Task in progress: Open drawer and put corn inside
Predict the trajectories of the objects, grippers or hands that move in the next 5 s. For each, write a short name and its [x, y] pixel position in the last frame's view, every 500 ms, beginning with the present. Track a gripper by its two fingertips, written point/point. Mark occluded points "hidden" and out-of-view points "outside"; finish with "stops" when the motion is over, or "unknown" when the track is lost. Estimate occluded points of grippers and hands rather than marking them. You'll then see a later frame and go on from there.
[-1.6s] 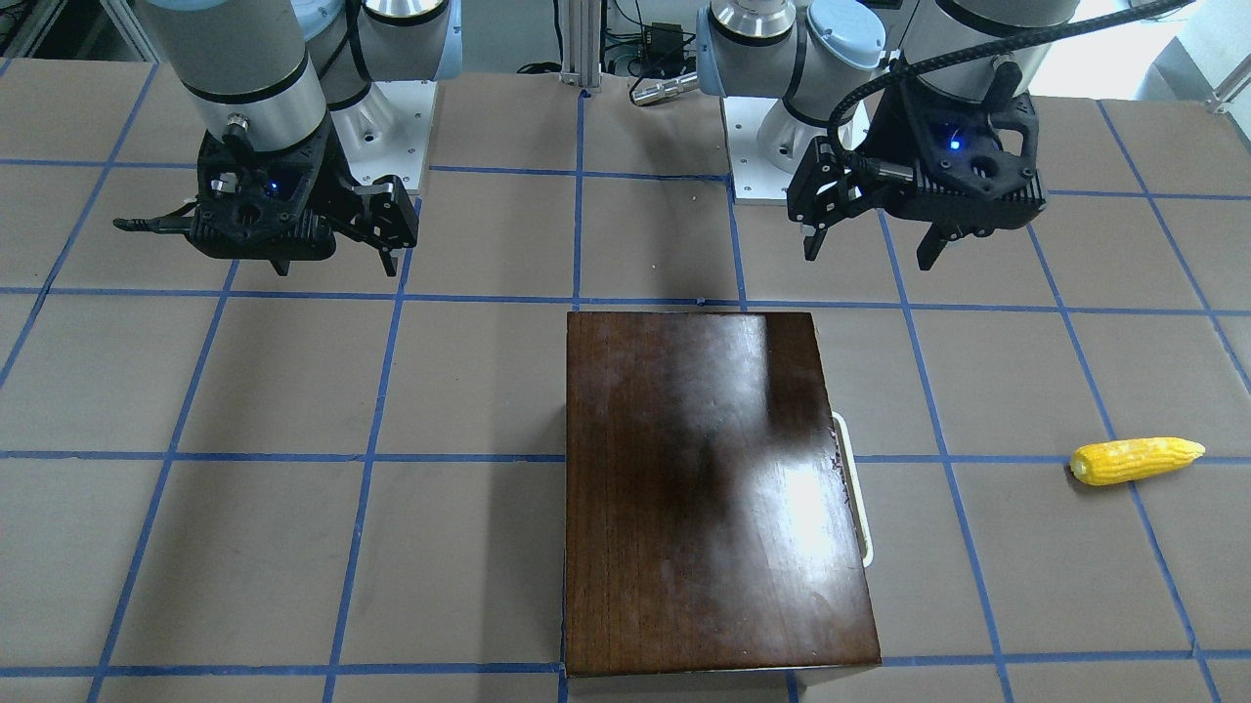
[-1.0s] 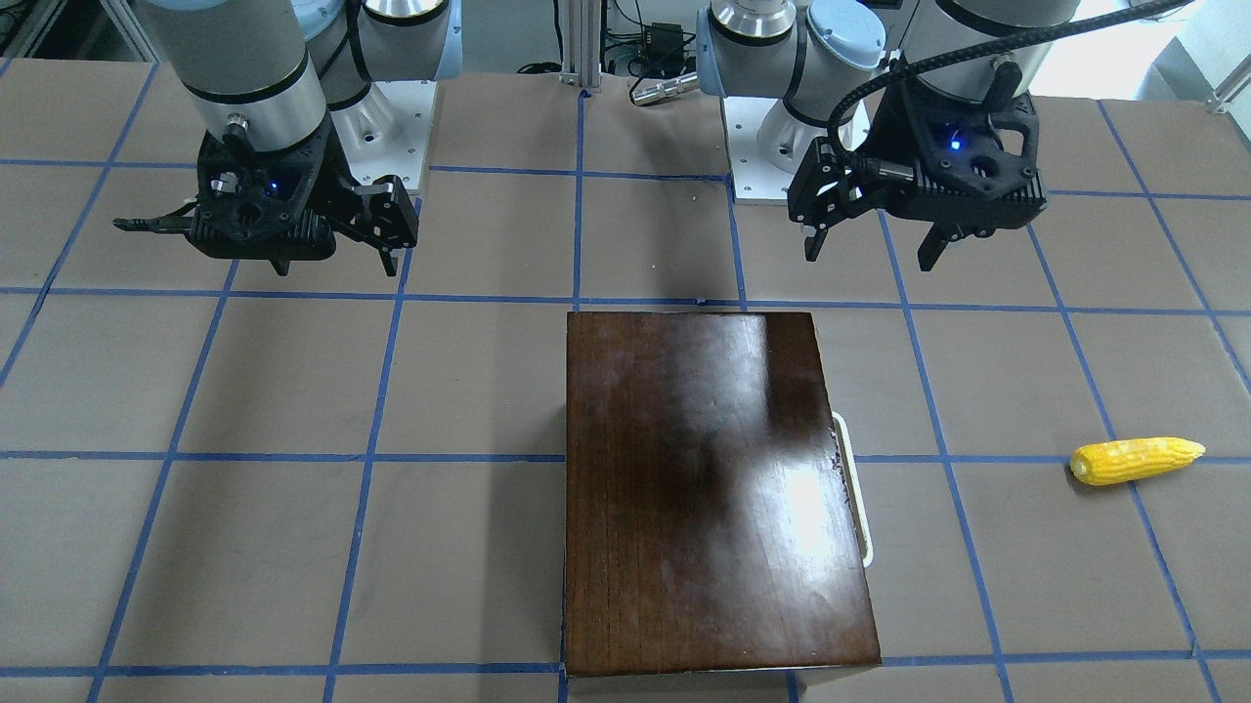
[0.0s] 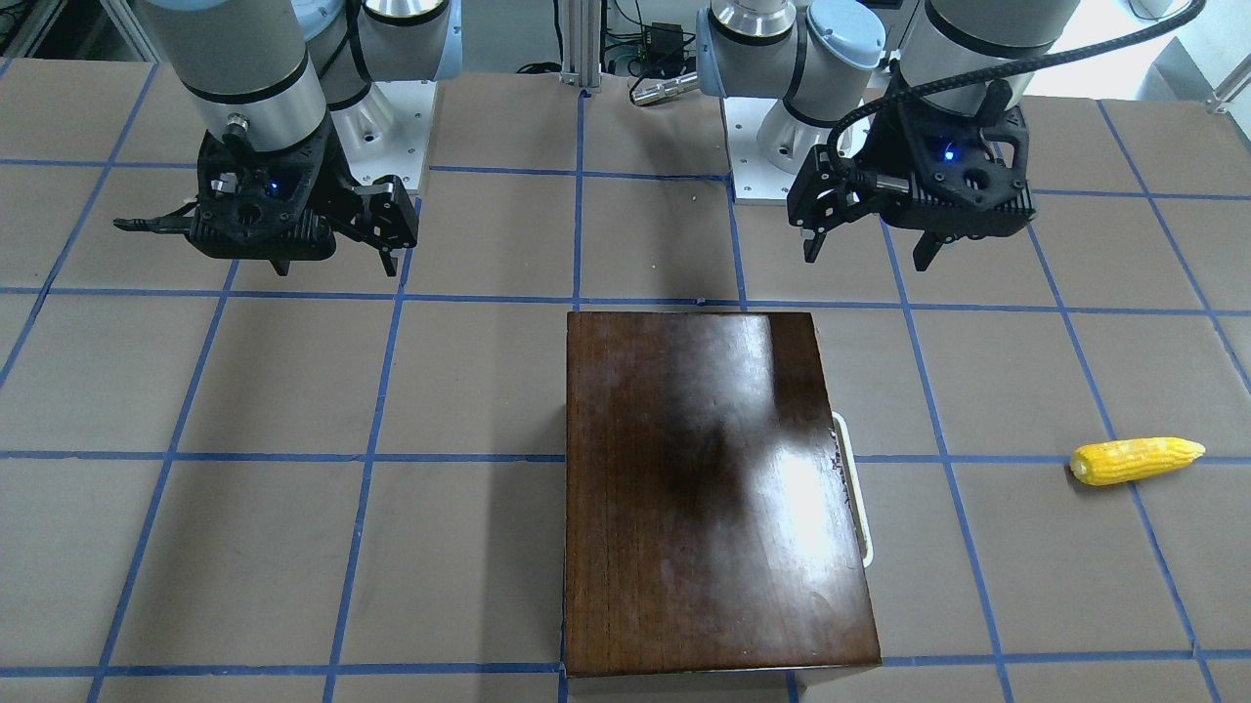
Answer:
robot's left gripper: [916, 268]/[816, 262] [947, 326]/[848, 324] [994, 405]/[910, 398] [1003, 450]/[928, 446] [967, 476]/[897, 467] [938, 485]/[873, 474] [921, 488]/[857, 477] [908, 491]/[846, 481] [903, 495]/[842, 483] [900, 497]/[840, 486] [915, 501]/[855, 491]

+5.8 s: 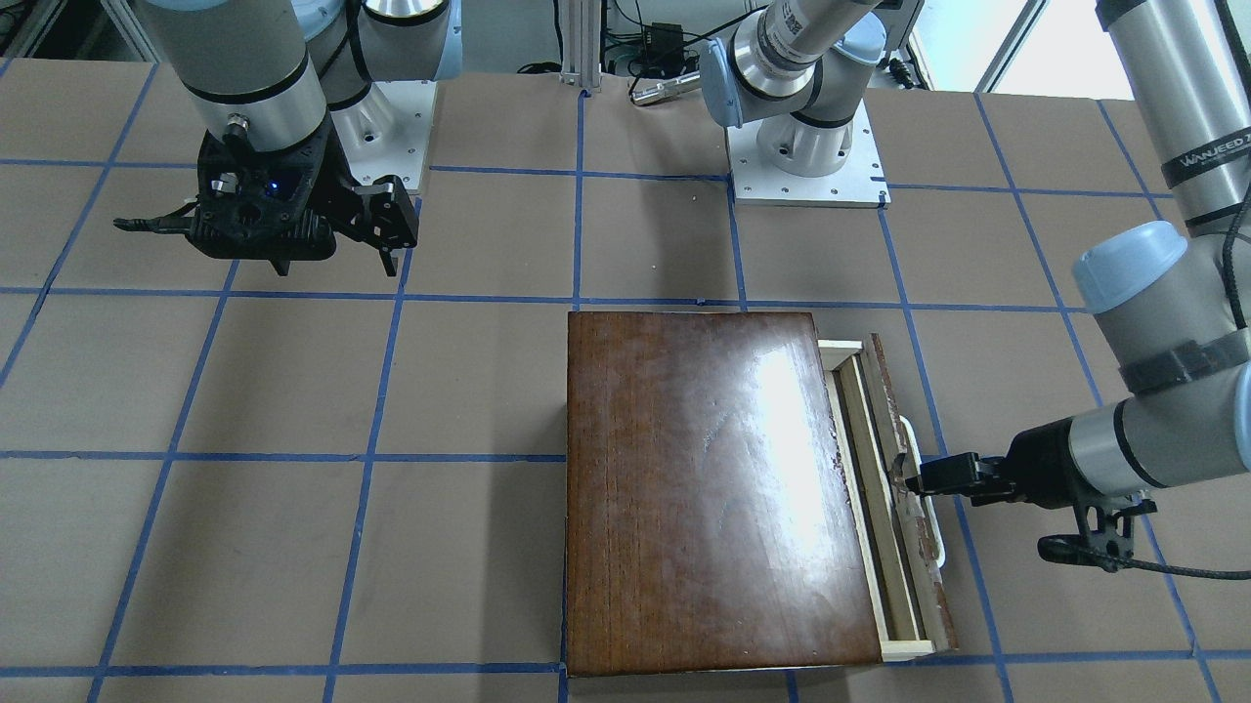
light wooden drawer with white handle: [884, 494] [901, 493] [917, 492] [923, 491] stops
dark wooden cabinet: [710, 494] [723, 498] [735, 502] stops
robot's left gripper: [982, 494]/[923, 489] [1007, 489]/[947, 486] [1015, 485]/[953, 483] [1018, 483]/[956, 480] [1053, 475]/[984, 472] [1101, 454]/[1033, 451] [1168, 432]/[1101, 408] [1200, 425]/[1138, 377] [1204, 436]/[1162, 372] [1189, 467]/[1153, 403] [1169, 479]/[1140, 414]

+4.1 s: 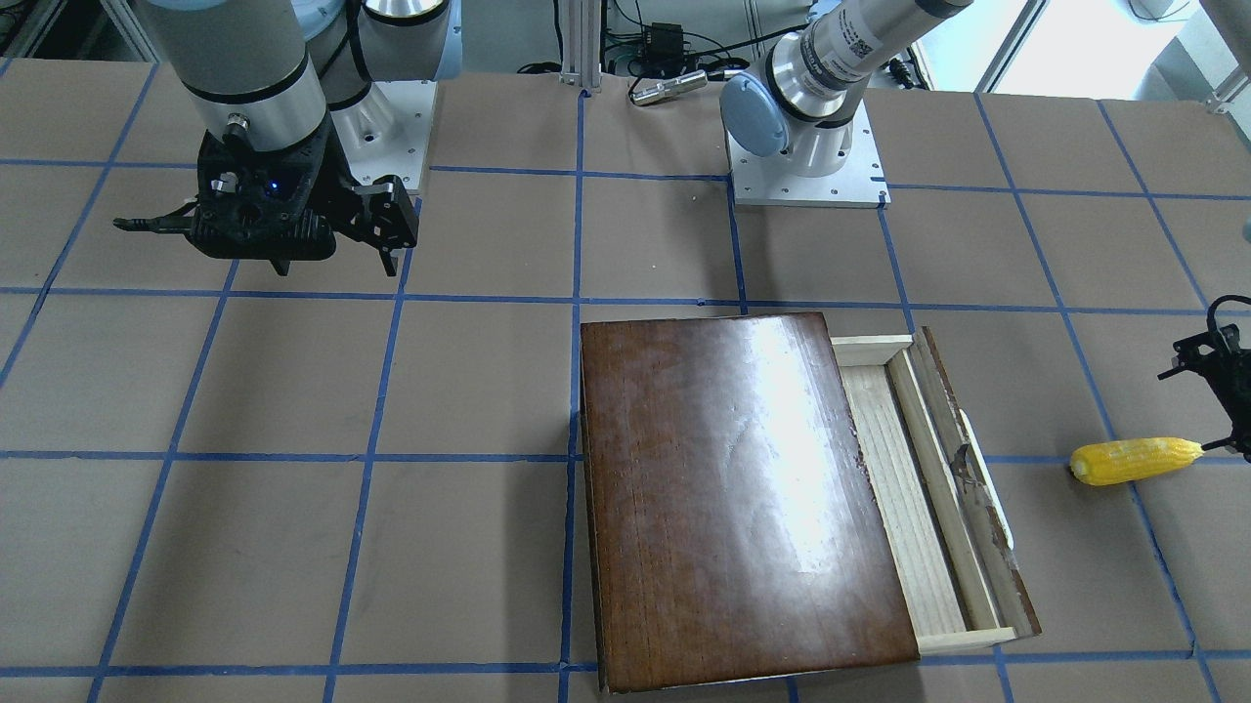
yellow corn cob: [1136, 461] [1136, 461] [1136, 461] [1136, 461] [1136, 461] [1138, 464] [1143, 468] [1147, 464] [1149, 449] [1134, 436] [1054, 431]
robot's left gripper: [1203, 443]/[1163, 379] [1182, 470]/[1148, 406] [1164, 484]/[1136, 420] [1145, 491]/[1119, 427] [1140, 492]/[1115, 431] [1131, 485]/[1119, 456] [1132, 480]/[1125, 464] [1163, 479]/[1154, 463] [1183, 454]/[1171, 439] [1134, 428]/[1119, 413] [1065, 423]/[1046, 410]

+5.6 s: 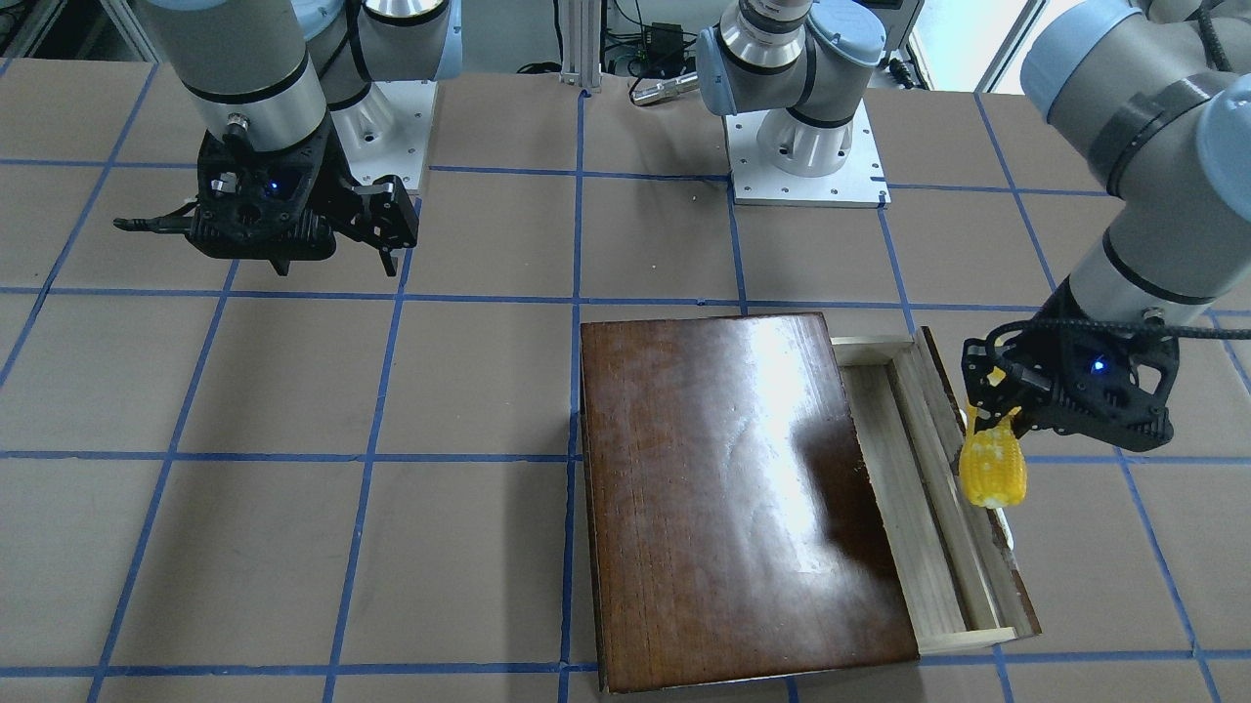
yellow corn cob: [991, 453] [961, 449] [931, 446] [917, 460] [903, 473] stops
robot's left gripper: [1002, 438]/[981, 431] [954, 449]/[934, 447] [929, 457]/[908, 456] [963, 454]/[885, 449] [995, 441]/[907, 436] [1110, 429]/[1025, 427] [1133, 438]/[1055, 429] [1118, 455]/[1043, 441] [1104, 424]/[1012, 416] [946, 354]/[847, 348] [923, 291]/[823, 283]

